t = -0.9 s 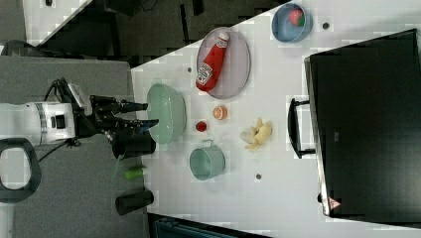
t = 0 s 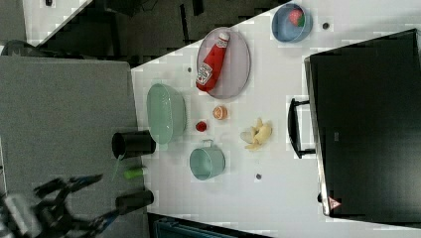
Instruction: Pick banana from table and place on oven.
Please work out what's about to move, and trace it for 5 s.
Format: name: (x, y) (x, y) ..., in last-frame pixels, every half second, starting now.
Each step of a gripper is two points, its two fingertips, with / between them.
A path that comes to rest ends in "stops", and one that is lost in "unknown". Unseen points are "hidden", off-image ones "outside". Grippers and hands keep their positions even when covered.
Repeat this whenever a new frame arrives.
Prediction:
yellow plush peeled banana: (258, 134) (258, 134) (258, 134) (258, 134) (257, 132) (248, 130) (227, 127) (187, 128) (154, 131) (229, 130) (304, 128)
black two-finger robot gripper: (103, 176)/(120, 212) (175, 157)/(191, 186) (226, 141)/(240, 165) (243, 129)/(258, 151) (250, 134)/(260, 146) (247, 137)/(254, 143) (226, 136)/(234, 141) (188, 139)/(195, 144) (157, 142)/(164, 149) (232, 143)/(238, 150) (306, 144)/(312, 150)

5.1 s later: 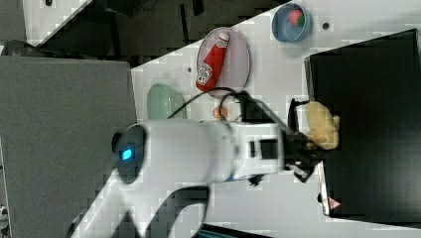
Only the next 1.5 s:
yellow plush peeled banana: (322, 128) (331, 133) (338, 138) (338, 138)
black two-finger robot gripper: (324, 144)/(330, 151) (315, 133)/(337, 149) (296, 125)/(329, 148) (258, 126)/(290, 147)

